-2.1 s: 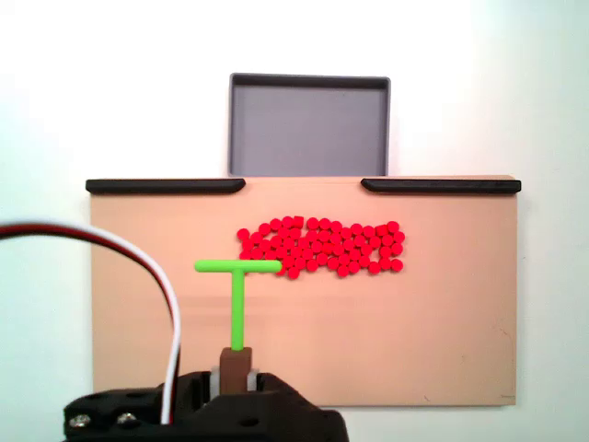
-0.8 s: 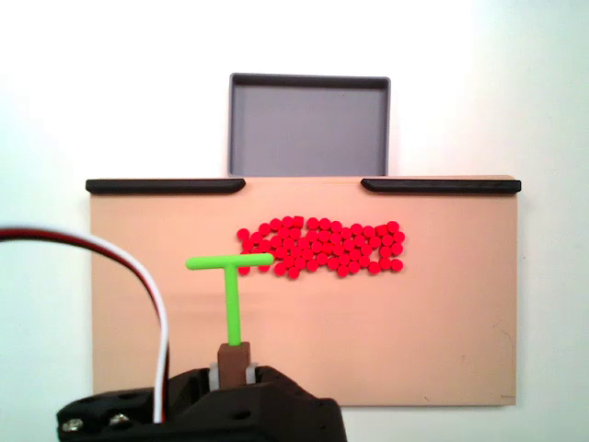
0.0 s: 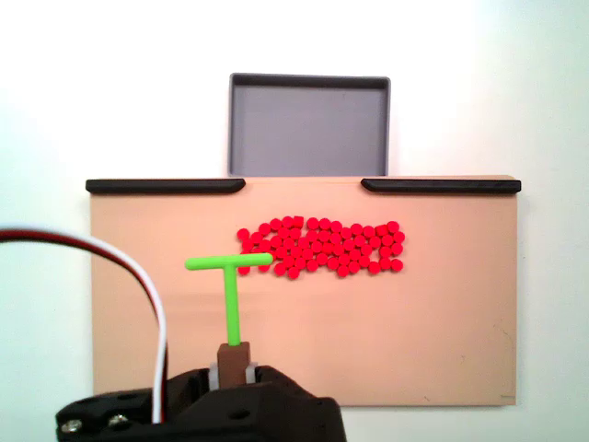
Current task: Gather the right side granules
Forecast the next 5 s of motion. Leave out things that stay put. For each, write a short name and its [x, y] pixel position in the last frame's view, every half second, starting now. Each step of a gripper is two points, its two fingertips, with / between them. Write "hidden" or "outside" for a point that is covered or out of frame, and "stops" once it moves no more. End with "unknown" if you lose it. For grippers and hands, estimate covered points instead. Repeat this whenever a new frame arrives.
green T-shaped pusher with brown handle: [233, 321] [240, 321] [250, 321] [336, 338] [430, 374] [476, 356] [485, 318] [475, 307] [460, 300] [456, 291] [451, 285]
black robot gripper: [214, 367]/[252, 366] [227, 368]/[264, 362] [246, 370]/[283, 357] [360, 391]/[386, 364] [465, 413]/[481, 380] [510, 392]/[525, 361] [516, 351]/[529, 321] [506, 338]/[518, 308] [491, 330]/[503, 300] [486, 320]/[499, 291] [481, 312]/[494, 283]

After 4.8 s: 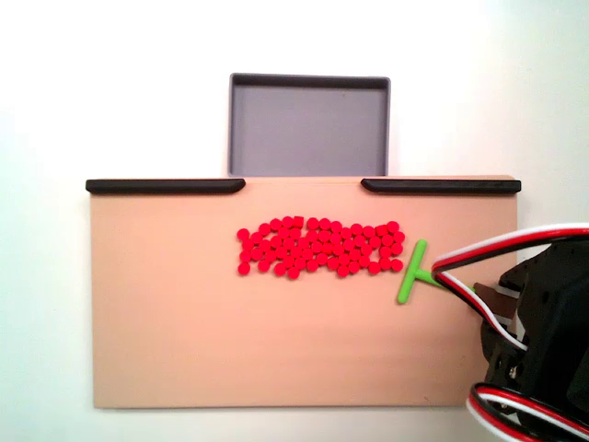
green T-shaped pusher with brown handle: [456, 287] [445, 282] [439, 277] [429, 267] [428, 264] [443, 272] [410, 263] [324, 258] [292, 289] [301, 313] [303, 319]
black robot gripper: [487, 316]/[500, 286] [475, 308]/[487, 280] [469, 306]/[481, 276] [461, 295]/[471, 266] [461, 294]/[471, 264] [474, 306]/[487, 274] [430, 306]/[453, 281] [321, 306]/[357, 295] [278, 330]/[315, 326] [285, 354]/[322, 351] [286, 360]/[324, 358]

